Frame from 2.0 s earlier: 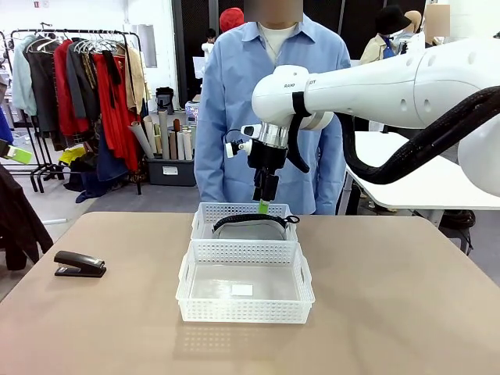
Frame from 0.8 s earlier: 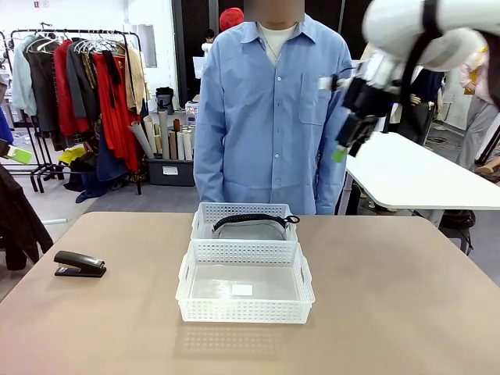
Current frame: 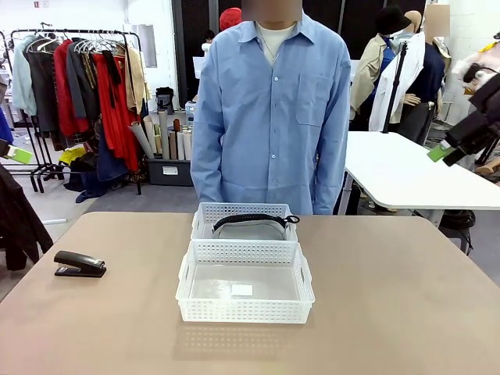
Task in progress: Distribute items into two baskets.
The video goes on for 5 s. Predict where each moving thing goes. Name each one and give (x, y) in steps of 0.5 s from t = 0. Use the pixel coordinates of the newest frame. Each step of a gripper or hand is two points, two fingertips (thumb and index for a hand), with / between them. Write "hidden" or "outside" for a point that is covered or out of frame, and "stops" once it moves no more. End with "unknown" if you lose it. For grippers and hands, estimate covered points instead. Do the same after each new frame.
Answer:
human hand: outside (233, 202)/(227, 212) (186, 193)/(164, 197) (148, 188)/(112, 189) (142, 196)/(106, 205) (144, 196)/(109, 205) (145, 196)/(109, 204) (148, 194)/(113, 200) (154, 192)/(118, 198) (157, 192)/(123, 198) (157, 193)/(123, 199)
robot's left gripper: (28, 160)/(11, 154) (28, 160)/(11, 154) (28, 160)/(11, 154) (28, 160)/(11, 154) (28, 160)/(11, 154) (28, 160)/(11, 154) (30, 160)/(15, 153) (34, 172)/(27, 160) (39, 183)/(37, 169) (36, 197)/(44, 181) (32, 211)/(49, 194)
robot's right gripper: (446, 165)/(430, 159) (463, 173)/(451, 164) (464, 172)/(456, 164) stops

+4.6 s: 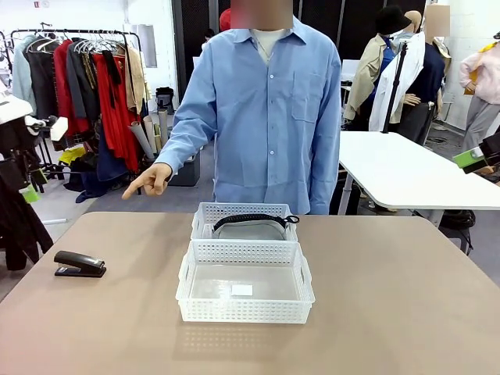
human hand: (158, 192)/(123, 198) (157, 193)/(123, 199) (157, 193)/(123, 199) (156, 194)/(122, 200) (155, 195)/(121, 201) (154, 196)/(120, 203) (153, 197)/(120, 204) (154, 197)/(121, 206) (156, 197)/(125, 205) (183, 198)/(168, 205) outside
robot's left gripper: (33, 201)/(43, 185) (34, 212)/(51, 194) (45, 225)/(60, 205) (49, 237)/(65, 217) (56, 246)/(71, 226) (60, 260)/(73, 240) (68, 269)/(80, 249) (71, 276)/(82, 256) (73, 277)/(84, 257) (74, 279)/(84, 260) (78, 277)/(83, 267)

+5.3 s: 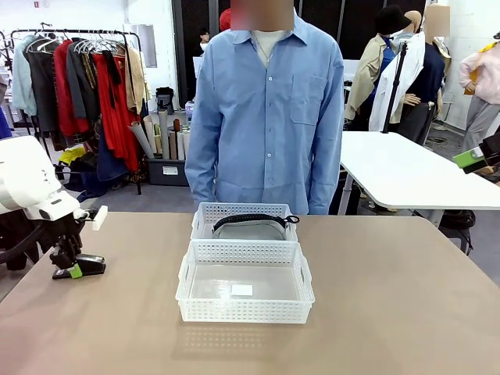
black stapler: (79, 266) (77, 254) (76, 243) (78, 210) (86, 187) (87, 182) stops
human hand: outside outside outside outside outside outside (236, 192)/(234, 200) (253, 188)/(248, 201) (263, 201)/(251, 223) (259, 208)/(245, 234) (254, 203)/(241, 228)
robot's left gripper: (77, 276)/(81, 268) (75, 277)/(79, 269) (76, 255)/(78, 248) (78, 221)/(79, 215) (88, 197)/(88, 190) stops

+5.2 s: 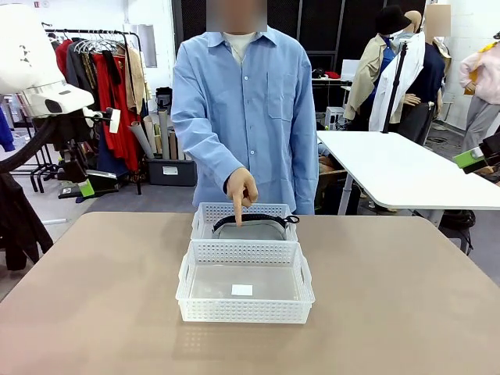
black stapler: (88, 183) (88, 183) (99, 192) (113, 203) (136, 219) (166, 241) (202, 250) (230, 259) (242, 273) (240, 287) (240, 290)
human hand: (252, 201)/(239, 226) (252, 202)/(238, 226) (255, 202)/(241, 226) (259, 202)/(245, 225) (259, 202)/(243, 225) (258, 205)/(243, 228) (260, 204)/(245, 227) (263, 202)/(248, 226) (264, 202)/(249, 224) (260, 187)/(259, 203) outside
robot's left gripper: (89, 194)/(90, 187) (89, 194)/(90, 188) (92, 193)/(93, 187) (107, 208)/(108, 201) (137, 230)/(140, 222) (168, 254)/(172, 244) (202, 261)/(203, 251) (230, 271)/(232, 261) (243, 284)/(244, 274) (240, 301)/(241, 290) (240, 304)/(241, 294)

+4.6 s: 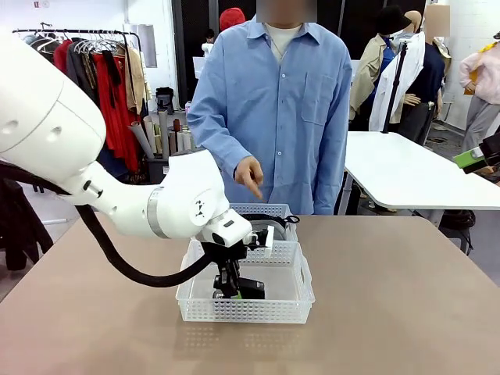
robot's left gripper: (239, 302)/(241, 292) (240, 304)/(241, 293) (240, 305)/(241, 289) (237, 289)/(239, 265) (231, 278)/(231, 255) (231, 279)/(231, 256) (231, 279)/(231, 257) (231, 279)/(231, 257) (224, 264)/(222, 242) (173, 188)/(162, 171) (112, 153)/(93, 137)

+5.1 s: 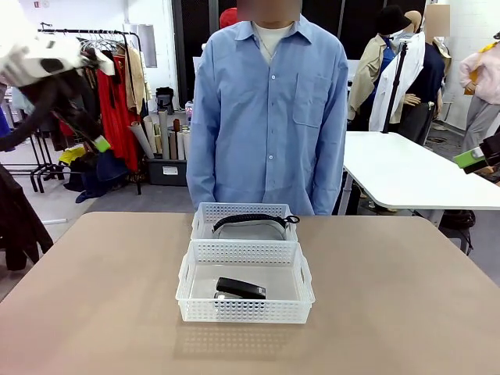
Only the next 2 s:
robot's left gripper: (102, 147)/(81, 131) (66, 130)/(42, 120) (32, 137)/(11, 135) (34, 158)/(17, 158) (37, 160)/(19, 160)

